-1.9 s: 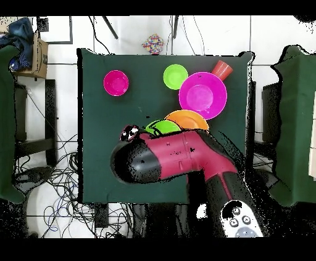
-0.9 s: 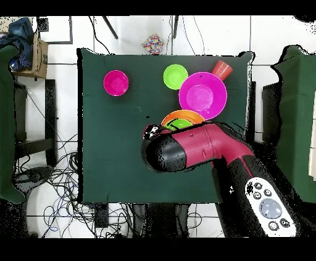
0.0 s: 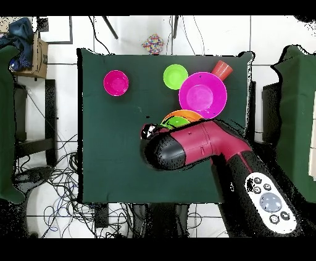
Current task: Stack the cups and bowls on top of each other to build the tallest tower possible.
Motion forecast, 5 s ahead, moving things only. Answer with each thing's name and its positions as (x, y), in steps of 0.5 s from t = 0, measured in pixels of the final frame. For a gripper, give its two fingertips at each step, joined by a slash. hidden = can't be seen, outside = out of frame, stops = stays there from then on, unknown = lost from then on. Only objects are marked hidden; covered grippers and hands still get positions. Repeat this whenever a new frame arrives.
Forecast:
large green bowl: (177, 135) (177, 133) (174, 128) (175, 137) (174, 138) stops
gripper: (160, 128)/(160, 128) (160, 126)/(160, 126) (161, 123)/(162, 124) (155, 121)/(166, 124) (152, 119)/(163, 122) (152, 118)/(163, 121) (147, 99)/(159, 101) (131, 78)/(143, 79) (125, 74)/(137, 75) (123, 86)/(133, 85) (128, 92)/(137, 91)

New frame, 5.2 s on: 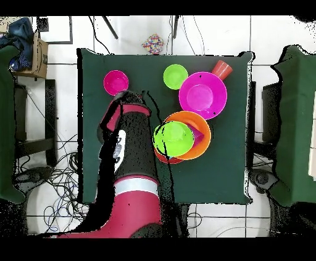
gripper: (133, 91)/(142, 90) (143, 87)/(153, 87) (144, 82)/(154, 85) (130, 74)/(140, 78) (119, 66)/(130, 71) (105, 67)/(116, 71) (97, 76)/(108, 80) (94, 85)/(105, 87) (93, 87)/(103, 87) (103, 84)/(112, 83) (110, 85)/(119, 83)

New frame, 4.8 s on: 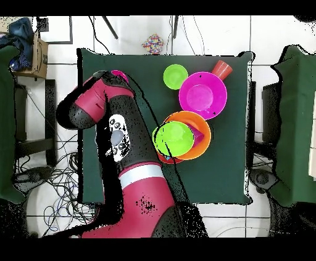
gripper: (107, 85)/(117, 82) (113, 85)/(123, 83) (121, 88)/(130, 85) (128, 87)/(137, 84) (139, 86)/(149, 86) (144, 85)/(153, 87) (146, 84)/(156, 88) (148, 74)/(158, 78) (146, 69)/(156, 75) (135, 74)/(145, 79) (102, 75)/(113, 79)

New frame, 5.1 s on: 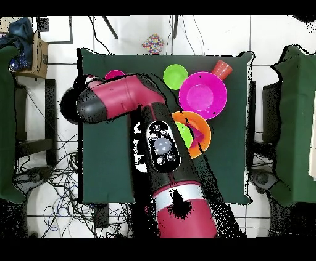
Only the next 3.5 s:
gripper: (99, 75)/(110, 80) (84, 77)/(96, 81) (77, 79)/(88, 82) (67, 84)/(77, 87) (77, 82)/(86, 86) (102, 79)/(112, 82) (114, 82)/(124, 83) (113, 82)/(123, 83)

